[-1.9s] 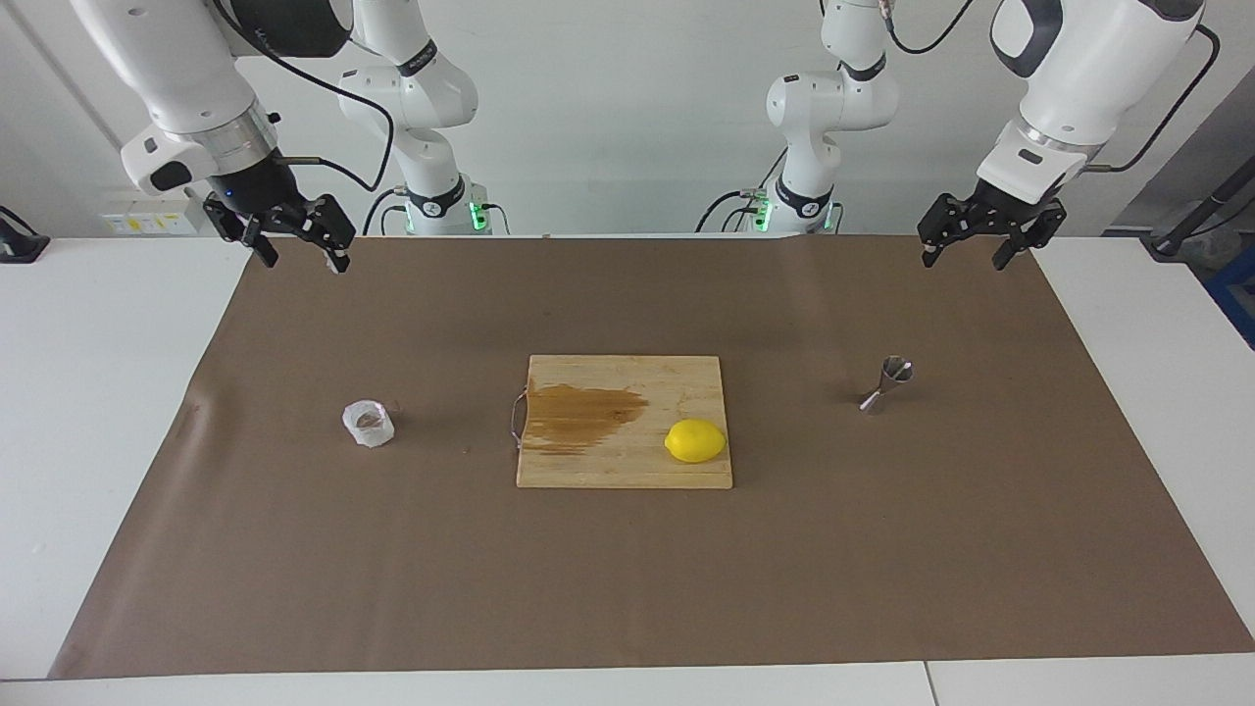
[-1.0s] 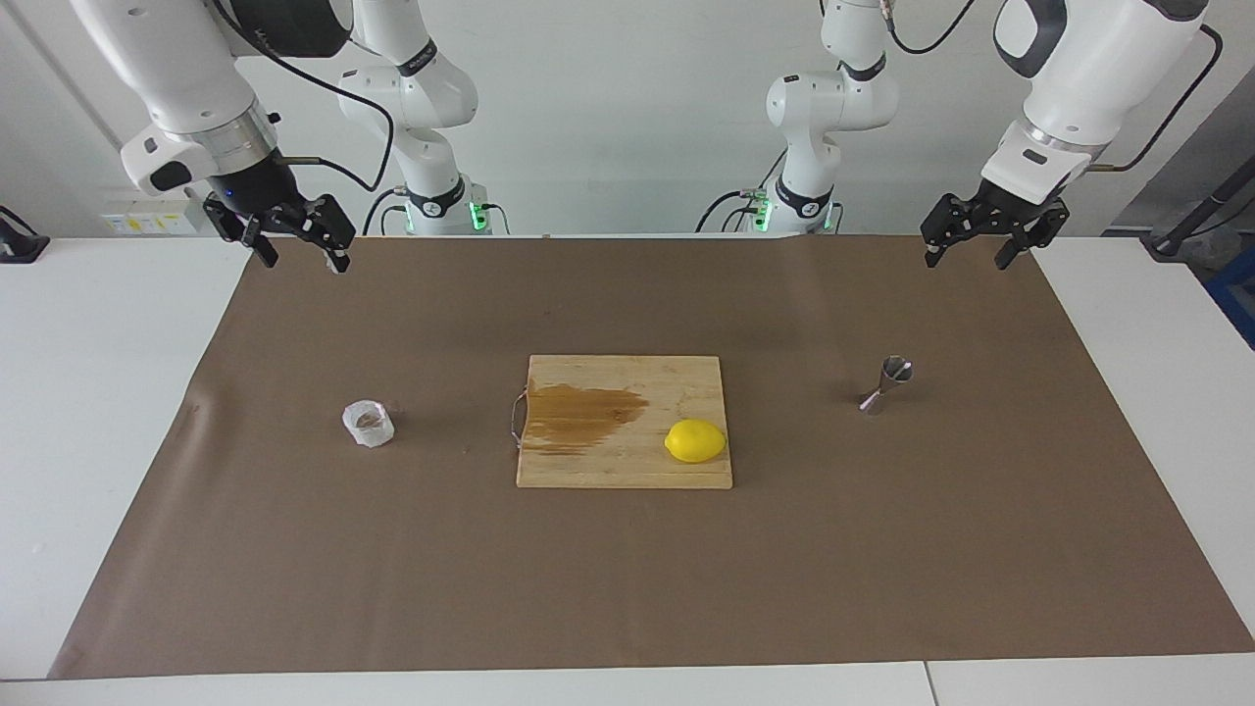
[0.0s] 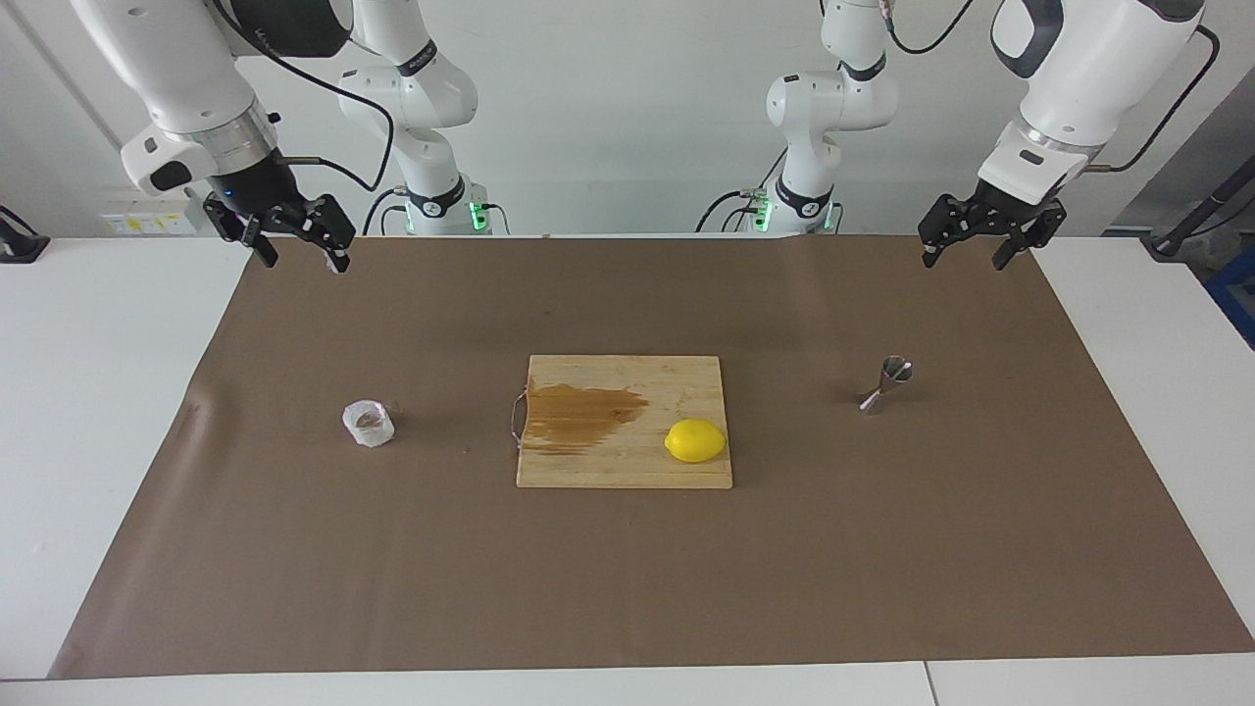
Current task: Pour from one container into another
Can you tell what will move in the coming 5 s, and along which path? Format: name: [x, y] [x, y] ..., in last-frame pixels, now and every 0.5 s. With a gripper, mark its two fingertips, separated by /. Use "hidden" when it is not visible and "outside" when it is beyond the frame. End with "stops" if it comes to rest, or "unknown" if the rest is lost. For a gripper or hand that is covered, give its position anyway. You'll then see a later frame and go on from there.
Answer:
robot's left gripper: [932, 262]/[996, 263] [930, 280]/[985, 279] [895, 314]/[932, 299] [887, 310]/[913, 286] [891, 337]/[899, 302] [906, 357]/[904, 313] [907, 379]/[902, 333] [912, 395]/[902, 348] [910, 398]/[900, 351] [907, 400]/[897, 352] [901, 395]/[893, 358]

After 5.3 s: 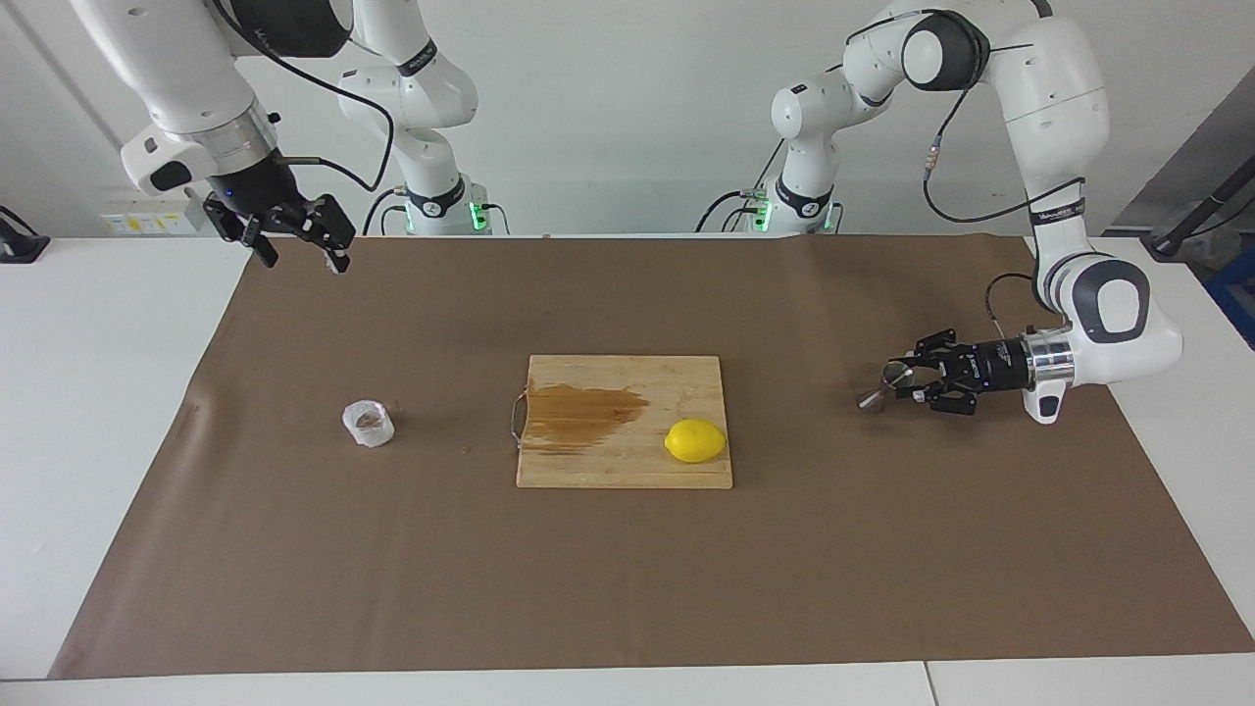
metal jigger: [886, 384] [884, 384] [864, 375] [797, 358] [712, 355] [629, 363] [599, 371] stops
robot's left gripper: [896, 389]/[891, 364] [895, 389]/[890, 364] [875, 381]/[871, 356] [811, 359]/[808, 332] [729, 362]/[721, 334] [635, 364]/[624, 336] [610, 380]/[600, 354] [609, 386]/[598, 362] [607, 388]/[595, 359] [604, 384]/[586, 340] [612, 360]/[596, 314]
robot's right gripper: [275, 262]/[342, 267] [275, 262]/[342, 267] [275, 262]/[342, 267] [275, 262]/[342, 267] [275, 262]/[342, 267] [275, 262]/[342, 267] [275, 262]/[342, 267] [256, 258]/[321, 265] [253, 260]/[320, 265] [238, 272]/[309, 272] [240, 297]/[309, 300]

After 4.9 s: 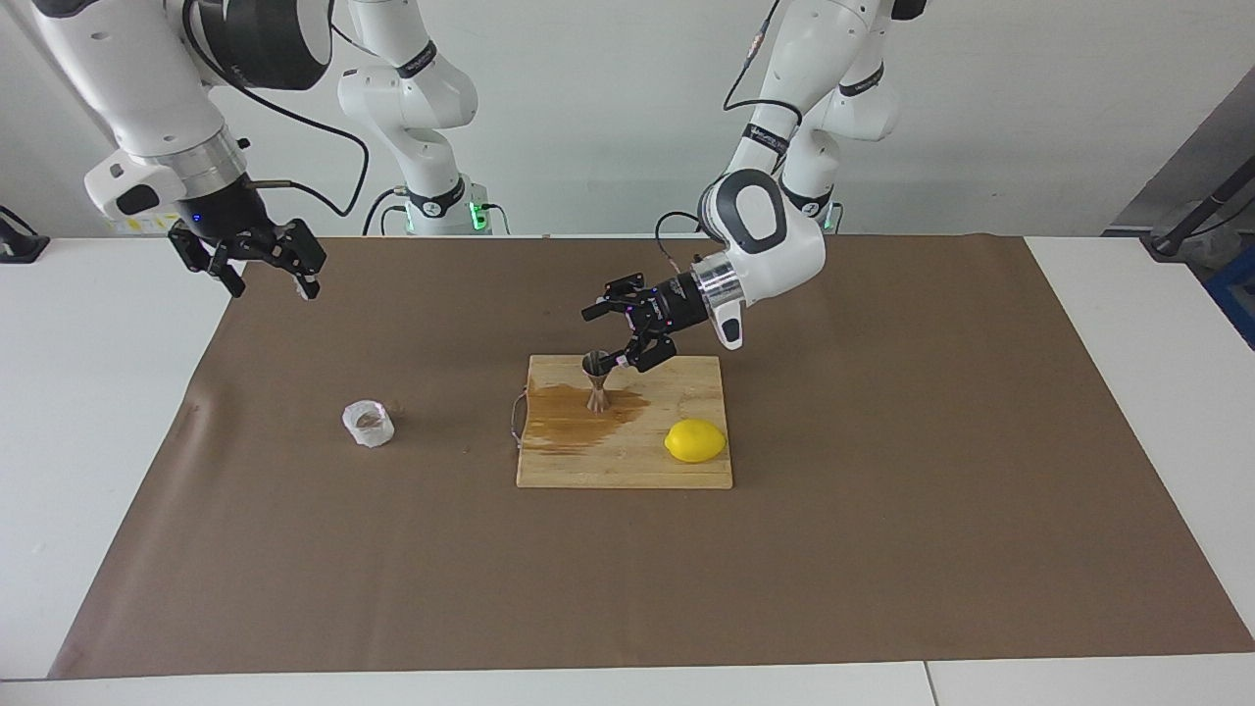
robot's left gripper: [603, 365]/[586, 319] [654, 360]/[642, 314] [698, 366]/[700, 327] [734, 371]/[756, 343] [754, 369]/[797, 362] [805, 346]/[861, 342] [875, 289]/[932, 286] [918, 257]/[978, 250] [928, 254]/[989, 246] stops
robot's right gripper: [242, 292]/[312, 293] [248, 347]/[314, 354] [295, 399]/[360, 394] [320, 406]/[385, 387] [308, 415]/[364, 379] [360, 414]/[402, 371] [358, 406]/[388, 359] [356, 416]/[379, 370] [350, 434]/[370, 390] stops

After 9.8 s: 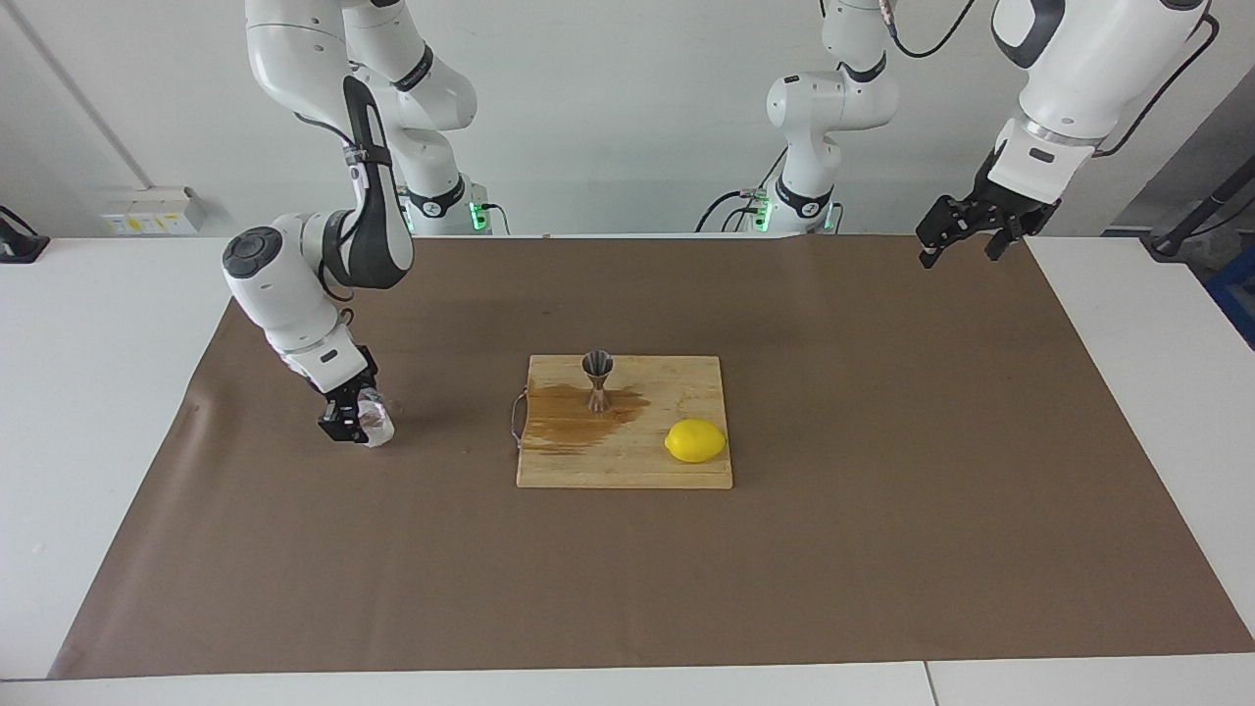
small translucent cup: [369, 424] [369, 424] [369, 422] [372, 418] [382, 409] [403, 391] [433, 368] [468, 344] [495, 330] [517, 323] [535, 322]
robot's right gripper: [363, 441]/[376, 404] [366, 437]/[375, 412] [366, 437]/[375, 412] [367, 432]/[377, 406] [375, 426]/[386, 398] [394, 406]/[407, 378] [434, 381]/[448, 354] [474, 355]/[487, 329] [497, 344]/[508, 318] [517, 338]/[527, 312] [543, 336]/[552, 312]

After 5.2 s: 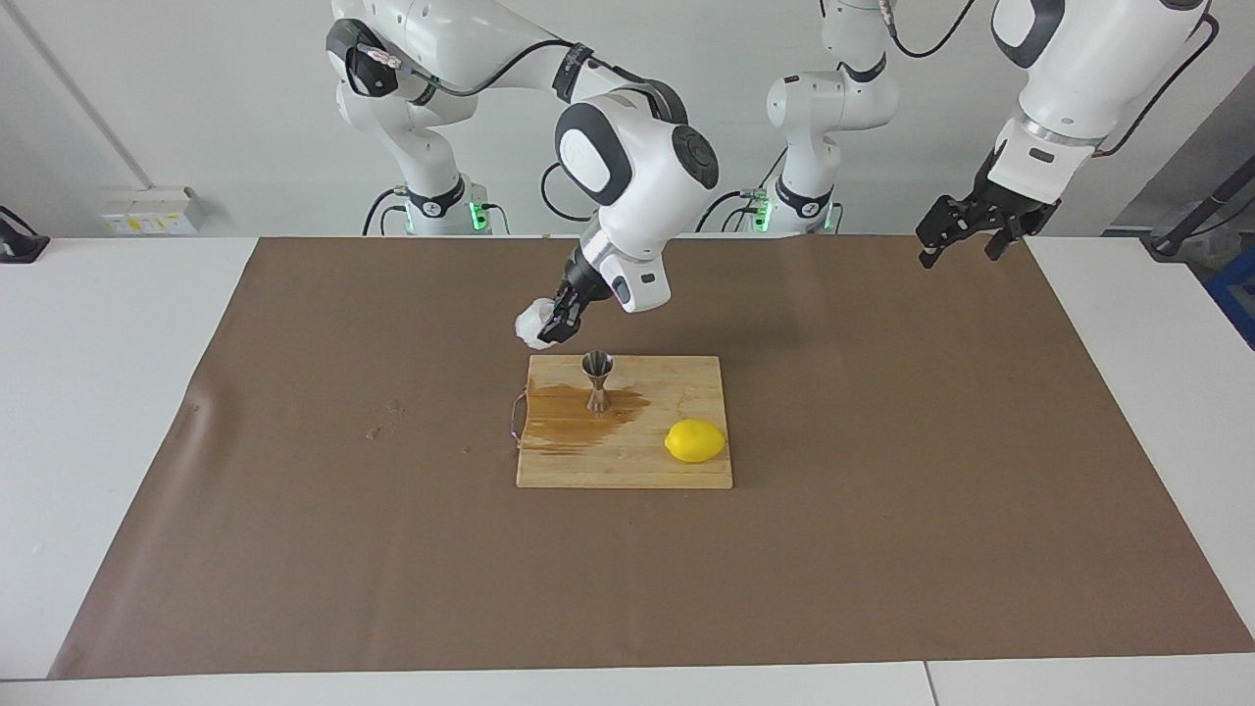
small translucent cup: [541, 324] [546, 333] [552, 340] [553, 344] [554, 346] [555, 346] [556, 347] [558, 350] stops
robot's right gripper: [544, 339]/[552, 315] [550, 349]/[557, 325] [554, 355]/[560, 331] [558, 361]/[563, 337] [559, 363]/[563, 339] [558, 361]/[561, 337] [566, 361]/[567, 336] [567, 366]/[567, 341] [572, 369]/[568, 344] stops

